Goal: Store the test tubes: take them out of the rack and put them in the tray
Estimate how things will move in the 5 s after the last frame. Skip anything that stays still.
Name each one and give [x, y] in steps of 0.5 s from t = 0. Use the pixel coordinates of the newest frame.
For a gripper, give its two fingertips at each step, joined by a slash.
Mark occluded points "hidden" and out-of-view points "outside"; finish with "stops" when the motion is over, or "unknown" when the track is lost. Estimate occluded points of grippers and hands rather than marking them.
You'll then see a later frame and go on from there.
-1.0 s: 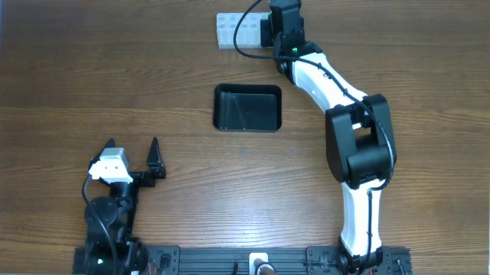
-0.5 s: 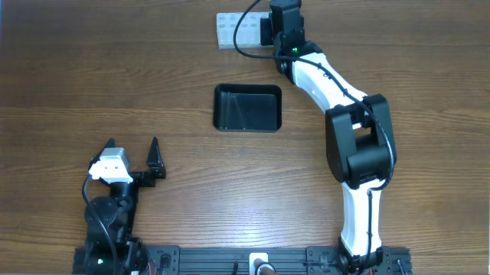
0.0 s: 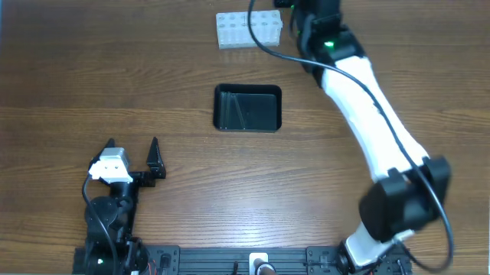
clear test tube: hidden [270, 48] [255, 88] [252, 107] stops
robot's right gripper: outside [272, 34]/[274, 34] [252, 72]/[254, 72] [248, 90]/[251, 90] [244, 93]/[256, 92] [285, 21]/[318, 16] [359, 50]/[406, 52] [360, 111]/[407, 116] [354, 131]/[399, 135] [351, 134]/[395, 140] [352, 137]/[395, 144]

